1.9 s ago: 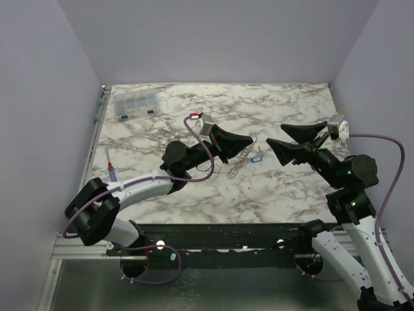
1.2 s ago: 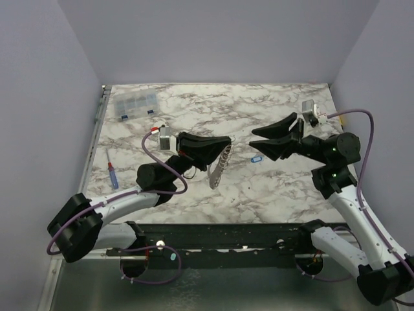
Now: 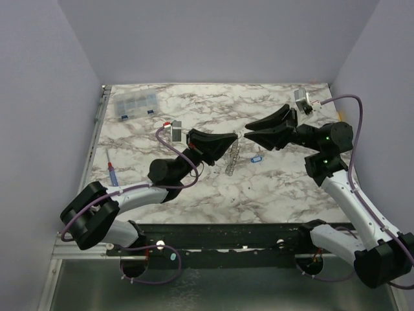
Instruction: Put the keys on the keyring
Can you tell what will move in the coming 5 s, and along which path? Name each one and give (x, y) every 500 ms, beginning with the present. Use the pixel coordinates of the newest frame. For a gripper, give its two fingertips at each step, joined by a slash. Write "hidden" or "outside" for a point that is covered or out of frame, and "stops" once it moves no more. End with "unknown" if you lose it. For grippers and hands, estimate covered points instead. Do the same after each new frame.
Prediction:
metal key holder with small rings: (233, 155) (232, 158) (236, 158) (238, 158) (239, 159) (265, 181) stops
robot's left gripper: (235, 134)/(235, 134) (236, 130)/(236, 130) (237, 129)/(237, 129) (237, 128)/(237, 129) (226, 129)/(229, 136) (208, 134)/(216, 142) (204, 156)/(211, 157) (206, 147)/(212, 148) (203, 152)/(209, 151) stops
robot's right gripper: (245, 133)/(246, 125) (240, 134)/(241, 128) (240, 131)/(240, 131) (240, 132)/(240, 132) (242, 127)/(242, 127) (252, 132)/(265, 128) (268, 156)/(268, 156) (258, 144)/(258, 144) (251, 145)/(251, 145) (252, 145)/(252, 145) (253, 148)/(253, 148)

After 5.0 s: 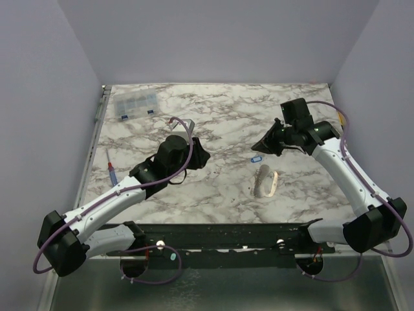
robot's left gripper: (204, 154)/(209, 154) (213, 162)/(218, 164) (237, 180)/(242, 185) (256, 182)/(262, 187) (251, 194)/(256, 199) (252, 194)/(257, 198) (257, 193)/(261, 197) stops
robot's right gripper: (253, 148)/(253, 148) (257, 152)/(258, 152) (270, 152)/(290, 163) (279, 156)/(299, 167) (279, 154)/(300, 165) (278, 155)/(299, 165) (277, 155)/(298, 165) (278, 155)/(299, 164) (277, 156)/(298, 165) stops

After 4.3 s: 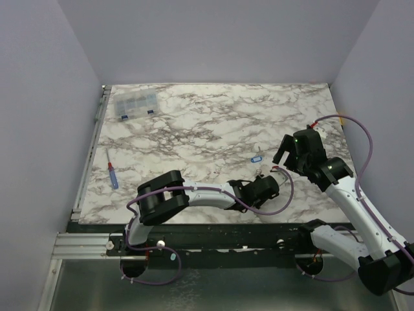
metal key holder with small rings: (266, 181) (266, 181) (266, 181) (266, 181) (266, 181) (265, 181) (264, 181) (264, 181) (263, 180) (262, 181) (253, 179)
robot's left gripper: (258, 192)/(262, 196) (258, 192)/(261, 196) (252, 190)/(257, 199) (231, 176)/(237, 181) (215, 159)/(222, 163) (199, 157)/(207, 162) (196, 160)/(203, 165) stops
robot's right gripper: (276, 157)/(297, 166) (276, 157)/(297, 166) (276, 158)/(297, 166) (265, 166)/(284, 173) (259, 187)/(275, 195) (257, 194)/(266, 199) (259, 194)/(263, 199) (260, 195)/(264, 201) (258, 193)/(261, 198) (257, 195)/(260, 199) (257, 196)/(257, 196)

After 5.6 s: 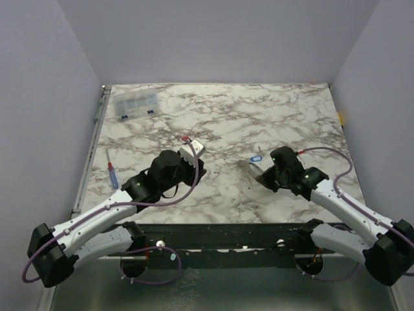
metal key holder with small rings: (251, 170) (244, 169) (242, 168) (235, 168) (236, 169) (235, 165) (235, 166) (230, 160) (224, 155) (212, 144) (207, 137)
robot's left gripper: (199, 164)/(206, 170) (211, 164)/(216, 172) (223, 159)/(228, 171) (236, 153)/(241, 165) (242, 157)/(244, 162) (244, 159)/(244, 160) (242, 155)/(242, 155) (226, 144)/(226, 144) (215, 138)/(215, 138) (198, 132)/(198, 132) (193, 129)/(193, 129)
robot's right gripper: (258, 179)/(258, 179) (254, 163)/(254, 163) (246, 158)/(246, 158) (242, 155)/(242, 155) (241, 158)/(241, 158) (237, 154)/(247, 156) (243, 143)/(254, 140) (235, 135)/(243, 133) (228, 144)/(243, 134) (211, 158)/(224, 138) (200, 147)/(215, 127)

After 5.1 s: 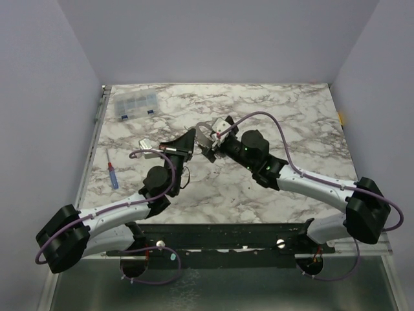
metal key holder with small rings: (206, 135) (204, 131) (211, 135) (225, 153) (228, 158) (231, 163) (232, 164) (233, 164) (234, 165) (235, 167) (236, 168)
robot's left gripper: (193, 129)/(193, 129) (191, 131)/(191, 131) (182, 144)/(188, 139) (192, 145)/(204, 155) (209, 151)/(216, 160) (206, 148)/(212, 157) (209, 146)/(216, 155) (212, 146)/(218, 153) (209, 147)/(216, 156) (216, 144)/(222, 153) (214, 145)/(222, 158)
robot's right gripper: (198, 144)/(213, 124) (198, 139)/(203, 131) (212, 133)/(212, 133) (224, 157)/(224, 157) (224, 166)/(224, 166) (225, 158)/(225, 158) (227, 157)/(227, 157) (227, 159)/(228, 159) (229, 159)/(229, 159) (228, 160)/(228, 160) (230, 163)/(230, 163)

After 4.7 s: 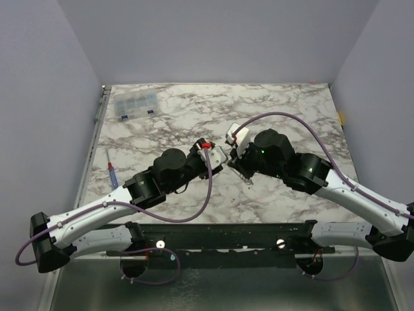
metal key holder with small rings: (236, 168) (237, 168) (237, 168) (236, 168) (231, 167) (226, 164) (225, 169) (225, 172) (227, 175) (228, 173) (226, 167)
robot's left gripper: (216, 145)/(224, 158) (214, 147)/(220, 157) (215, 149)/(218, 153) (218, 151)/(218, 151) (216, 151)/(216, 151) (217, 148)/(217, 148) (221, 154)/(221, 154) (221, 156)/(221, 156) (222, 156)/(222, 156) (220, 154)/(222, 158) (218, 148)/(223, 156)
robot's right gripper: (229, 162)/(229, 162) (230, 163)/(230, 163) (230, 163)/(230, 163) (230, 162)/(230, 162) (229, 162)/(233, 157) (230, 164)/(236, 153) (222, 161)/(225, 150) (220, 157)/(222, 150) (221, 152)/(221, 152) stops

